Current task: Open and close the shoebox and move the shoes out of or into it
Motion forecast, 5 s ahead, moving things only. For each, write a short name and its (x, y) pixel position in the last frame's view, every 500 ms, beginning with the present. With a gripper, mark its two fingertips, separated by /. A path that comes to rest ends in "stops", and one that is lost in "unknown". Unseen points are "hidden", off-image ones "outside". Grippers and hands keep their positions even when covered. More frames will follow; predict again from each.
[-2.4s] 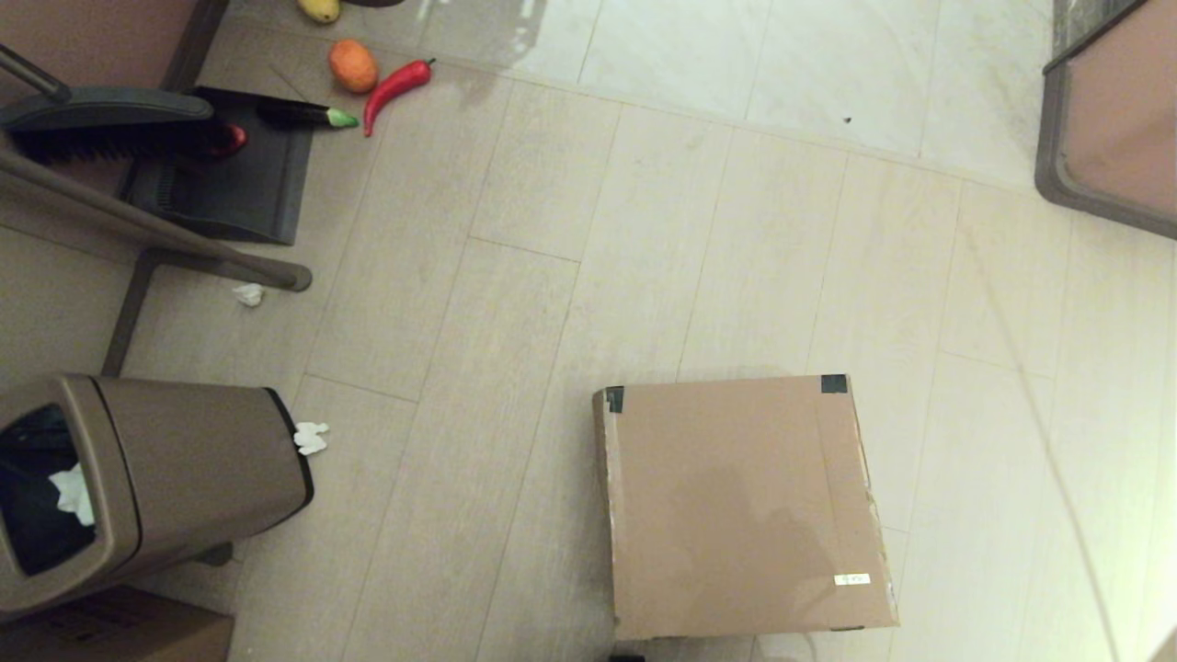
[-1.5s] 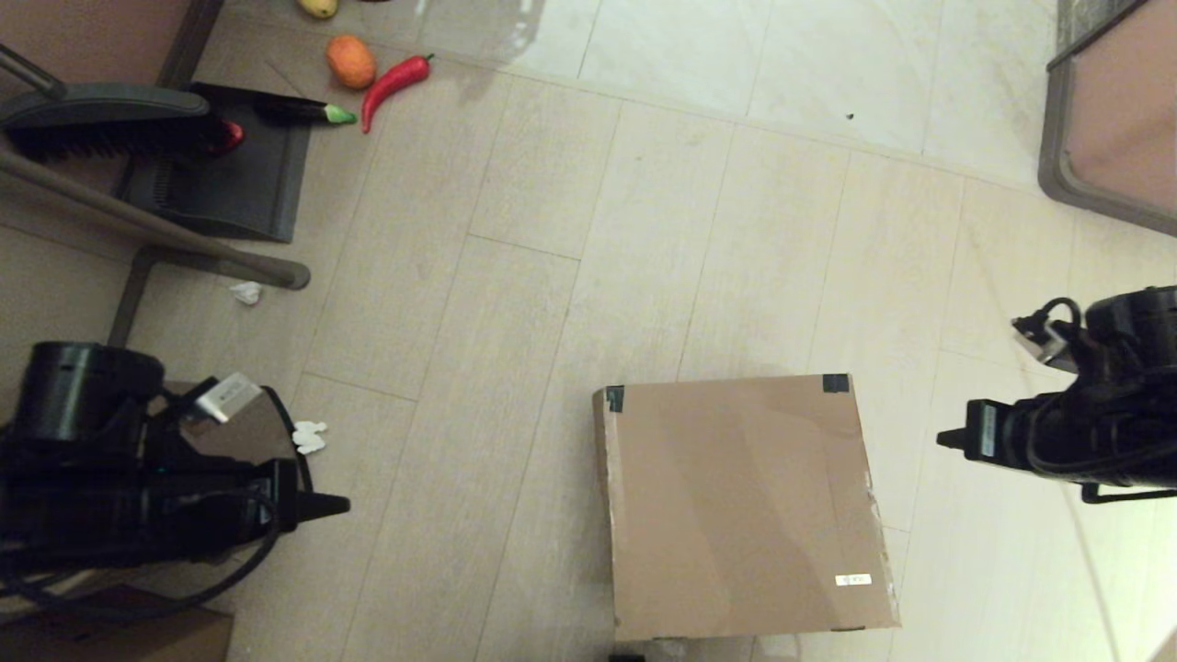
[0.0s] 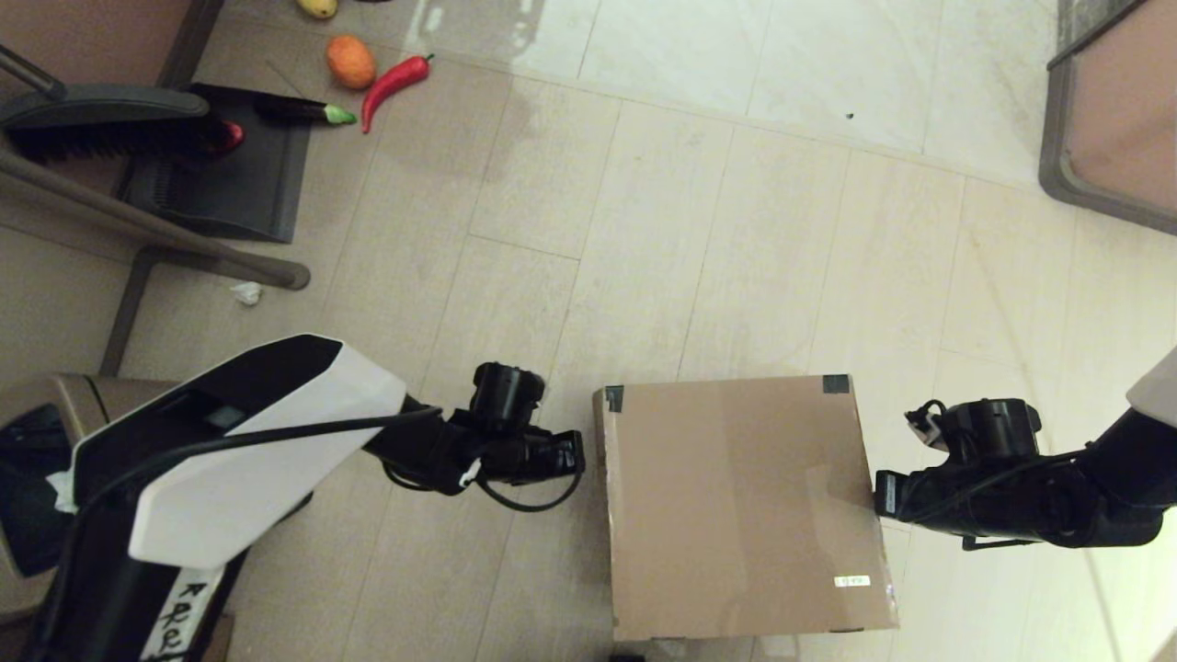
brown cardboard shoebox: (739, 506) (699, 503) (682, 496) (677, 495) (675, 495) (668, 479) (660, 455) (657, 451) (657, 451) (657, 451) (668, 456)
robot's left gripper: (577, 467)/(578, 467) (562, 459)/(563, 458) (527, 416)/(529, 415) (520, 397)/(521, 396) (521, 447)/(523, 446) (539, 443)/(541, 443) (536, 385)/(538, 384) (498, 379)/(500, 378) (494, 441)/(496, 440) (520, 455)/(522, 454) (534, 473)/(536, 472)
robot's right gripper: (863, 496)/(865, 497) (820, 495)/(823, 496) (797, 452)/(798, 453) (813, 452)/(814, 453) (808, 477)/(810, 478) (787, 474)/(789, 474) (781, 445)/(783, 446) (806, 419)/(808, 420) (815, 459)/(817, 459) (790, 477)/(792, 478) (789, 494)/(791, 495)

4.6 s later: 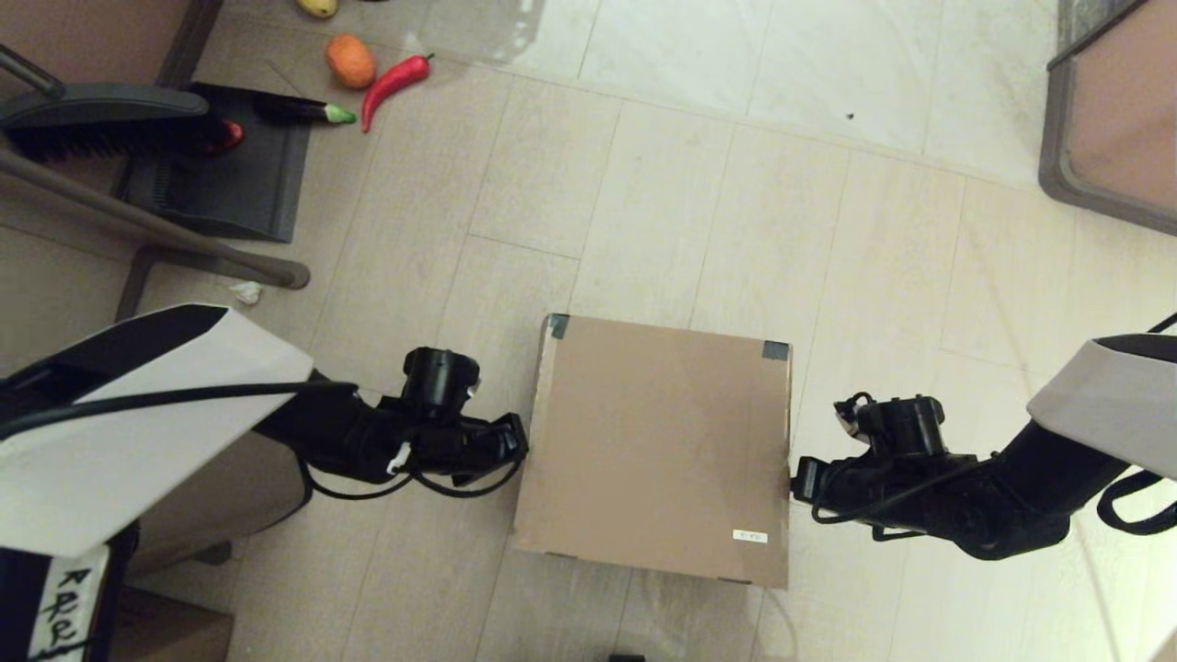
brown cardboard shoebox: (657, 451) (668, 457) (671, 460) (671, 452) (671, 441) (670, 434) (668, 426) (666, 419) (667, 411) (668, 401) (669, 371)
robot's left gripper: (522, 460)/(524, 459) (534, 476)/(536, 475) (532, 479)/(534, 478) (530, 462)/(532, 461) (529, 446)/(531, 445) (520, 428)/(522, 427) (512, 406)/(514, 405) (509, 396)/(510, 395) (507, 393)/(509, 391) (463, 358)/(465, 357) (425, 351)/(427, 350)
robot's right gripper: (787, 481)/(788, 482) (792, 501)/(794, 502) (797, 506)/(798, 507) (799, 494)/(800, 496) (806, 480)/(807, 482) (808, 474)/(810, 476) (804, 465)/(805, 468) (796, 451)/(797, 454) (786, 433)/(786, 436) (797, 406)/(797, 409) (795, 319)/(795, 323)

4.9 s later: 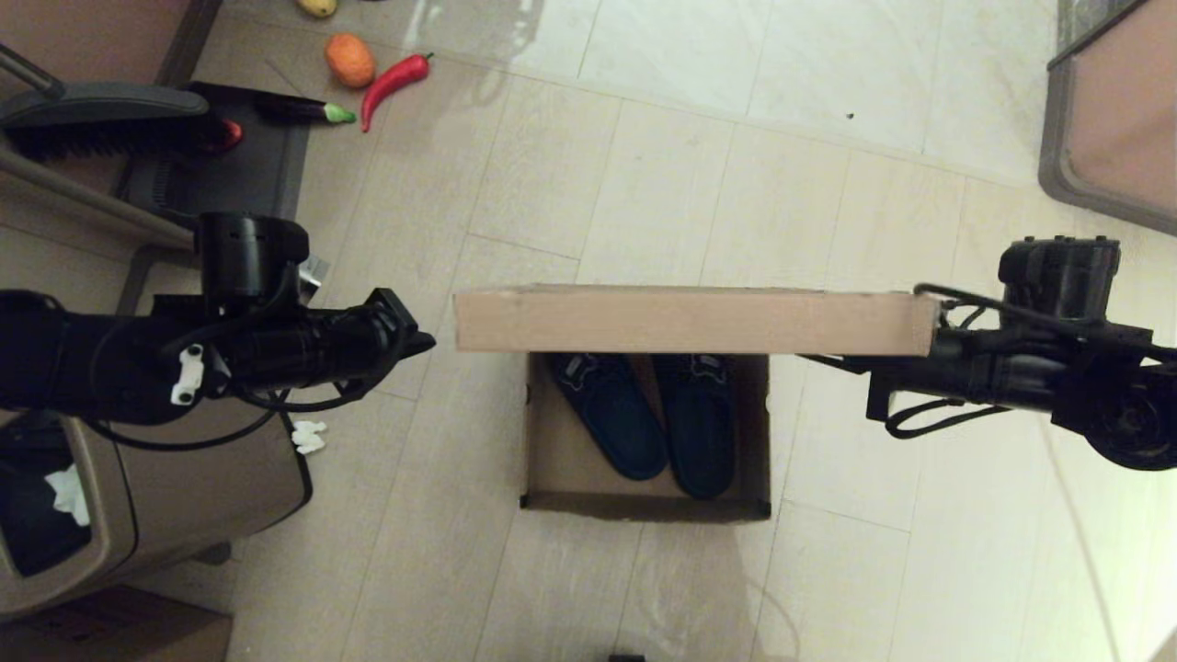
brown cardboard shoebox: (669, 388) (666, 275) (647, 313) (647, 313) (647, 313) (647, 312) (647, 310) stops
blue slipper: (693, 405) (695, 395) (695, 395) (695, 395) (695, 395) (695, 395) (695, 391) (695, 388) (689, 387) (676, 388) (679, 389)
robot's left gripper: (426, 350)/(427, 348) (420, 366)/(422, 364) (408, 365)/(410, 363) (347, 369)/(349, 367) (312, 367)/(314, 365) (309, 373)/(311, 371) stops
robot's right gripper: (794, 335)/(793, 338) (810, 233)/(809, 237) (763, 296)/(764, 298) (688, 436)/(690, 436) (651, 439)/(666, 437) (634, 412)/(680, 408) (637, 383)/(694, 381) (623, 370)/(683, 371) (612, 374)/(671, 375) (635, 377)/(647, 377) (641, 373)/(647, 373)

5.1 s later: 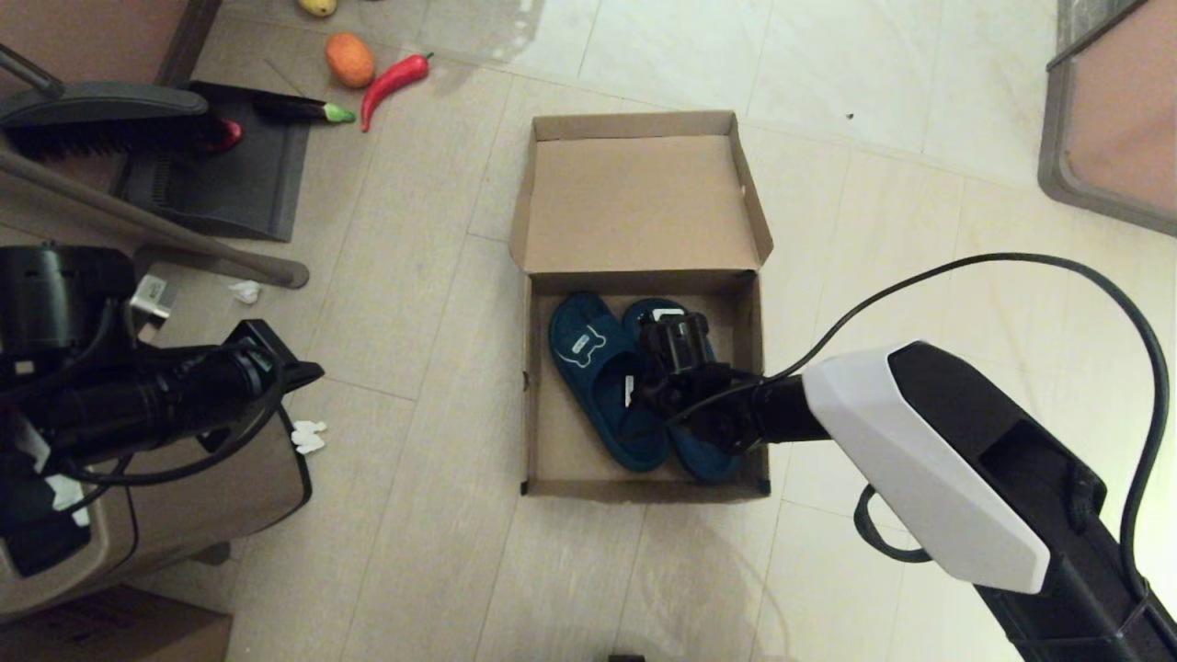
blue slipper: (607, 381) (615, 377) (650, 347) (763, 307) (851, 331) (833, 360) (824, 370) stops
blue slipper: (680, 390) (699, 389) (745, 365) (865, 340) (950, 370) (922, 397) (897, 400) stops
robot's left gripper: (308, 382)/(310, 380) (307, 382)/(309, 380) (308, 387)/(310, 385) (331, 395)/(333, 393) (339, 412)/(342, 410) (352, 411)/(354, 409) (365, 395)/(367, 393) (368, 396)/(370, 395) (366, 397)/(367, 395) (360, 406)/(362, 404) (354, 406)/(356, 404)
robot's right gripper: (642, 373)/(648, 373) (650, 379)/(656, 379) (670, 338)/(677, 338) (826, 286)/(834, 288) (902, 330)/(909, 332) (879, 365)/(885, 367) (854, 376)/(897, 385) (854, 369)/(915, 382) (861, 383)/(932, 398) (865, 388)/(940, 404) (854, 366)/(925, 382)

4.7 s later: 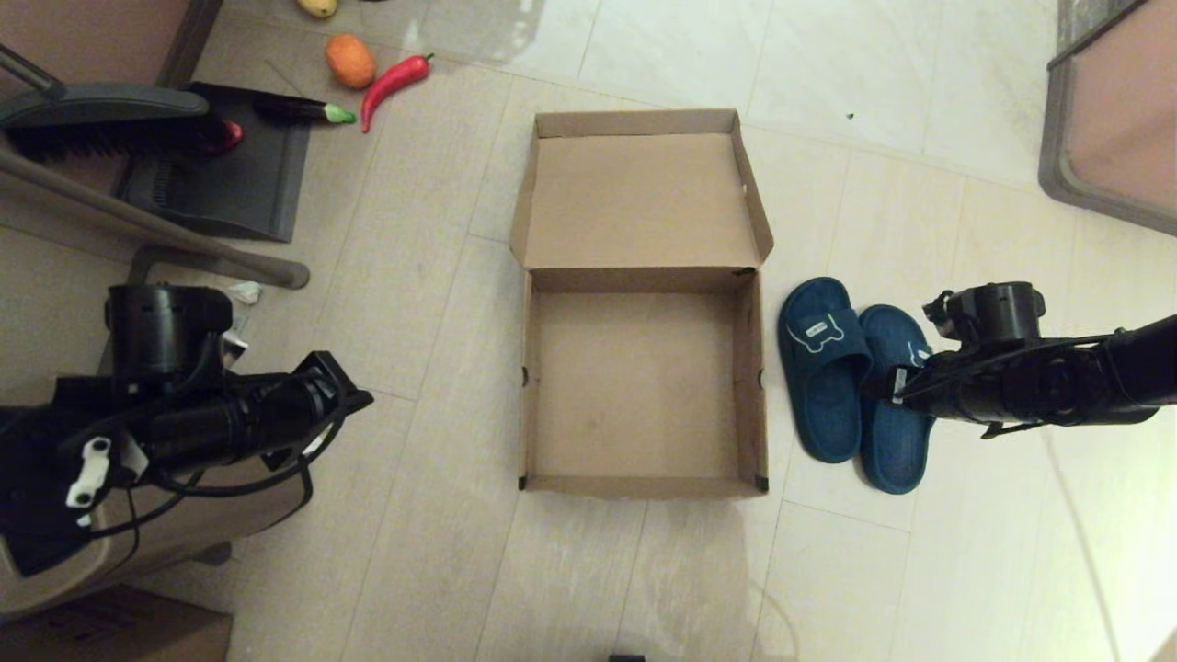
robot's left gripper: (357, 408)/(359, 406) (353, 405)/(355, 403) (349, 406)/(351, 404) (348, 409)/(350, 407) (343, 406)/(345, 404) (334, 404)/(336, 402) stops
robot's right gripper: (863, 381)/(938, 397) (845, 360)/(914, 377) (844, 334)/(901, 372) (852, 344)/(912, 382) (862, 351)/(921, 397) (857, 329)/(901, 384) (848, 310)/(879, 369) (853, 298)/(885, 356) (861, 315)/(906, 366) (843, 359)/(901, 396) (823, 358)/(889, 375)

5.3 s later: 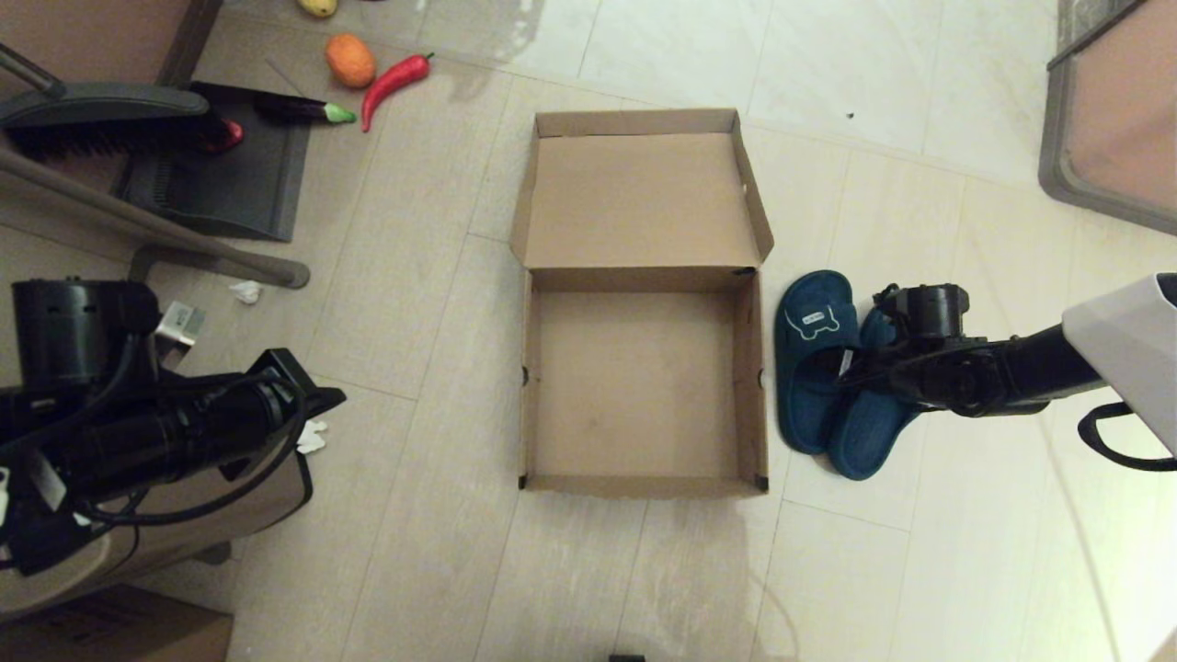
blue slipper: (815, 362) (810, 359) (809, 359) (813, 356) (820, 370) (813, 343) (724, 354) (635, 363) (612, 366) (603, 376) (622, 377)
blue slipper: (877, 390) (873, 382) (872, 381) (875, 378) (894, 390) (901, 371) (815, 375) (717, 375) (686, 375) (674, 383) (678, 391)
robot's left gripper: (329, 406)/(331, 404) (330, 408)/(332, 406) (330, 409)/(333, 407) (329, 408)/(331, 406) (335, 404)/(337, 402) (342, 406)/(344, 404) (354, 399)/(356, 397) (350, 393)/(352, 391) (348, 398)/(350, 396) (340, 399)/(342, 397) (333, 402)/(335, 400)
robot's right gripper: (819, 355)/(884, 372) (823, 342)/(889, 359) (837, 345)/(878, 356) (850, 349)/(858, 351) (860, 353)/(868, 355) (867, 313)/(877, 316) (756, 335)/(767, 336) (670, 333)/(680, 333) (647, 347)/(656, 348) (640, 354)/(648, 354) (622, 355)/(667, 356)

